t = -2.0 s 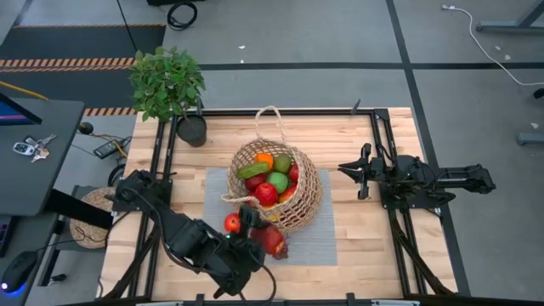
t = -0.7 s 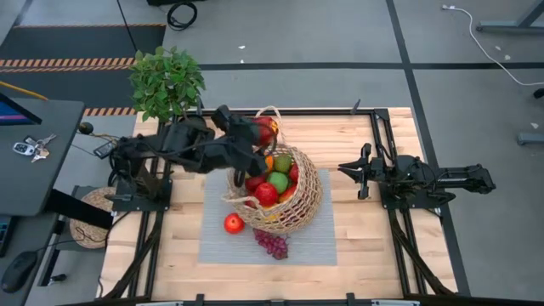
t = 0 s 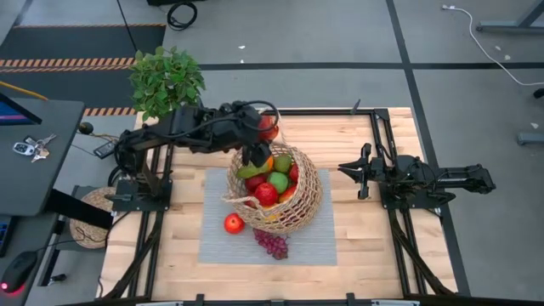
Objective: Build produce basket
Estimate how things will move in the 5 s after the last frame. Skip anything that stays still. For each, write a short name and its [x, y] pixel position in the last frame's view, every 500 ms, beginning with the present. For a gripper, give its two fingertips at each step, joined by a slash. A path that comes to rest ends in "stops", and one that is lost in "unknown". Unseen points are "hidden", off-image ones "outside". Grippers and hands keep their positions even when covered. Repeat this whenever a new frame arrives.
red mango: [266, 128] [266, 129] [266, 131] [268, 131] [269, 133] [271, 133] [270, 132] [268, 142] [268, 160] [274, 167] [280, 172]
robot's left gripper: [253, 122]/[270, 139] [262, 119]/[268, 144] [274, 127]/[256, 137] [278, 131]/[258, 132] [276, 123]/[259, 134] [268, 116]/[266, 141] [262, 119]/[274, 141] [255, 130]/[265, 152] [260, 151]/[267, 172] [266, 155]/[271, 176] [270, 156]/[274, 177]

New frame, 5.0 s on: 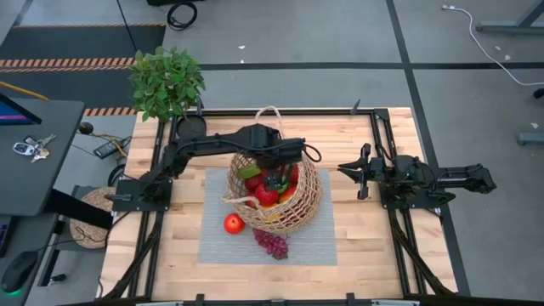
red mango: [280, 172] [285, 174] [288, 178] [289, 179] stops
robot's left gripper: [270, 156]/[274, 177] [272, 155]/[276, 175] [270, 151]/[276, 170] [272, 151]/[279, 170] [272, 150]/[279, 169] [272, 151]/[281, 171] [276, 142]/[283, 165] [265, 142]/[272, 169] [235, 156]/[244, 184] [204, 175]/[214, 202] [208, 198]/[216, 225]

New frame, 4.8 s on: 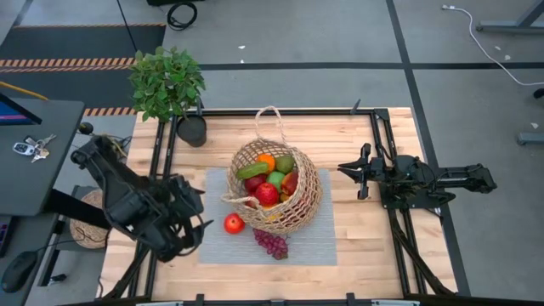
red tomato: [234, 223] [234, 223] [234, 223] [234, 223] [234, 223] [234, 223] [234, 221] [234, 229] [233, 255] [245, 221] [257, 188]
robot's left gripper: [204, 191]/[212, 218] [205, 203]/[214, 228] [210, 212]/[220, 233] [228, 211]/[235, 233] [231, 206]/[239, 226] [234, 211]/[241, 231] [235, 214]/[242, 233] [237, 221]/[240, 238] [240, 248]/[237, 268] [244, 245]/[239, 272] [261, 184]/[266, 210]

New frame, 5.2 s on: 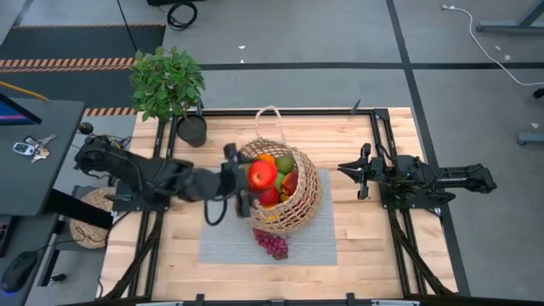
red tomato: [262, 174] [263, 166] [264, 157] [264, 154] [263, 151] [263, 149] [263, 149] [263, 149] [264, 152] stops
robot's left gripper: [264, 163]/[271, 188] [268, 138]/[268, 159] [272, 144]/[264, 153] [272, 143]/[264, 154] [265, 136]/[270, 160] [262, 139]/[274, 158] [262, 139]/[274, 158] [263, 136]/[273, 158] [268, 137]/[267, 156] [273, 143]/[263, 150] [274, 147]/[262, 147]

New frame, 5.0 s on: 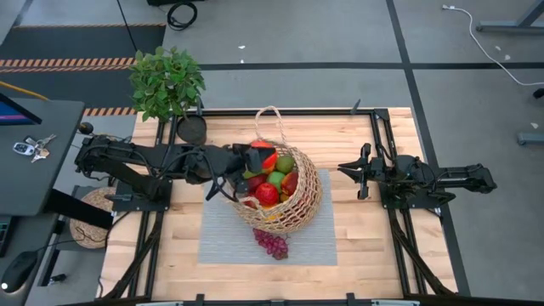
red tomato: [263, 155] [262, 154] [263, 150] [262, 148] [260, 150] [260, 153] [257, 160] [255, 167] [264, 165] [272, 163] [278, 163]
robot's left gripper: [274, 147]/[262, 147] [274, 149]/[262, 145] [266, 135]/[269, 158] [263, 137]/[271, 158] [262, 150]/[267, 159] [266, 148]/[268, 167] [262, 153]/[263, 173] [255, 161]/[259, 179] [263, 156]/[268, 173] [265, 152]/[272, 172] [279, 153]/[283, 178]

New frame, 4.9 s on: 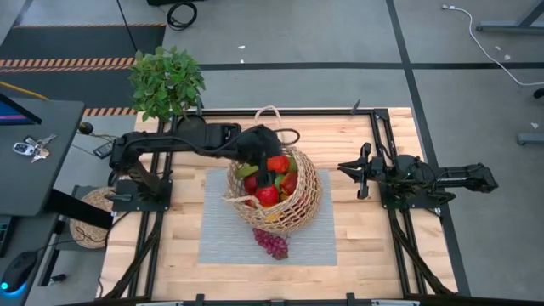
robot's left gripper: [275, 149]/[280, 172] [282, 203]/[276, 233] [254, 238]/[248, 267] [229, 215]/[231, 234] [216, 187]/[218, 197] [206, 172]/[208, 175] [204, 162]/[204, 163] [204, 163]/[204, 163] [203, 159]/[203, 160] [203, 160]/[203, 161] [201, 156]/[201, 156]

